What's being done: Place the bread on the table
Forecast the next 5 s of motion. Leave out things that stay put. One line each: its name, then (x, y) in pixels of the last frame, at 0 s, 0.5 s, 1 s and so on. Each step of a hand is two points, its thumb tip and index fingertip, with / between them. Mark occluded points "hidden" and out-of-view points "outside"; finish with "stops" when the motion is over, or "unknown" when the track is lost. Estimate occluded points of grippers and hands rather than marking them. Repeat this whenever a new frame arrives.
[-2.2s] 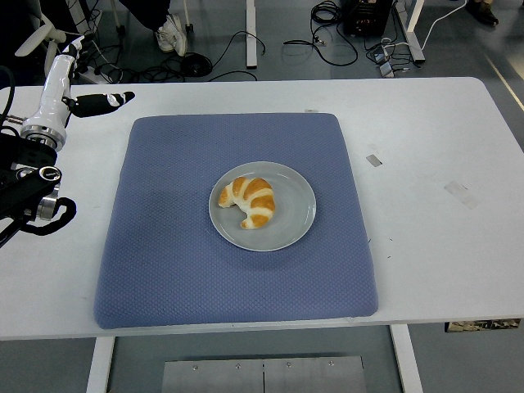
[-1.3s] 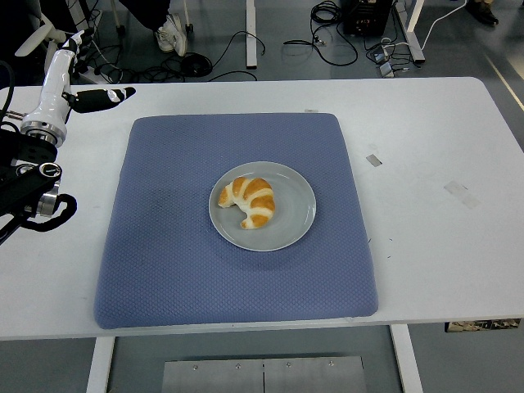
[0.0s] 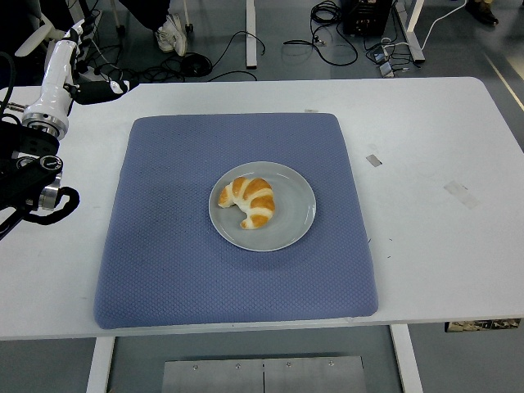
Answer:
white and black robot hand: (138, 82)/(96, 16) (171, 99)/(140, 27) (187, 109)/(179, 25) (211, 155)/(231, 85) (226, 180)/(261, 120) (236, 194)/(276, 140) (242, 205)/(282, 156) (236, 210)/(278, 163) (233, 213)/(273, 169) (236, 218)/(272, 181) (238, 216)/(268, 186)

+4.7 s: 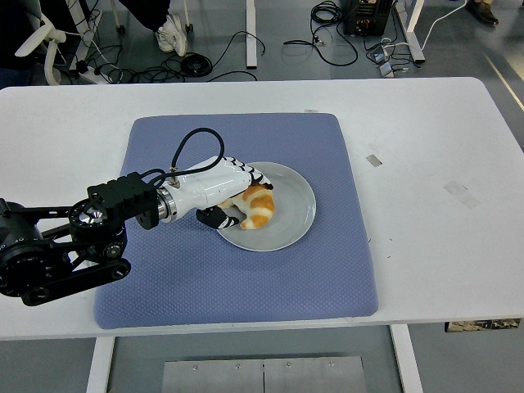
striped croissant: (249, 201) (244, 198) (241, 187) (221, 163) (183, 154) (155, 158) (154, 169) (157, 167) stops
white and black robot hand: (238, 221)/(272, 188) (237, 212)/(265, 184) (237, 199)/(261, 174) (218, 175)/(241, 151) (180, 165)/(202, 140) (154, 169)/(173, 144) (151, 180)/(171, 155) (150, 170)/(169, 132) (138, 130)/(139, 69) (114, 93)/(92, 23) (76, 67)/(36, 6)

